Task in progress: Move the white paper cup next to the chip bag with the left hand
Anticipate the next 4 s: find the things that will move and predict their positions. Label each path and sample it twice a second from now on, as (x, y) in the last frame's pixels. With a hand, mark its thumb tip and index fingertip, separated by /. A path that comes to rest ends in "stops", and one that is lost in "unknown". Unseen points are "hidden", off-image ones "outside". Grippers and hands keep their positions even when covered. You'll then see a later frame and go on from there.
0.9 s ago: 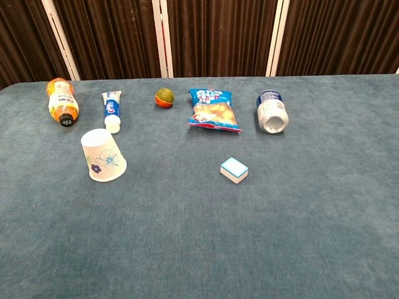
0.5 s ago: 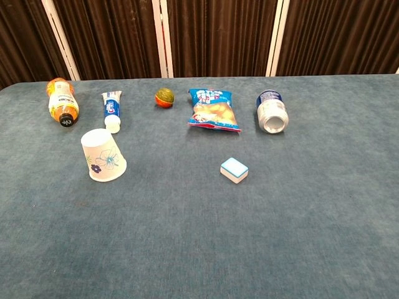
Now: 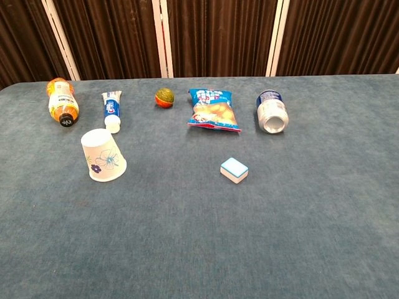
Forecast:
white paper cup with flower print: (104, 156) (104, 156) (104, 156) (113, 149) (147, 134) (206, 131) (232, 145) (236, 159) (234, 159)
left five-fingered robot hand: outside (47, 145)/(87, 81) (82, 161)/(114, 121) (98, 152)/(124, 118) (134, 135)/(156, 103) (197, 133)/(216, 101) (226, 147)/(245, 116) (232, 160)/(252, 125) (218, 153)/(248, 91)

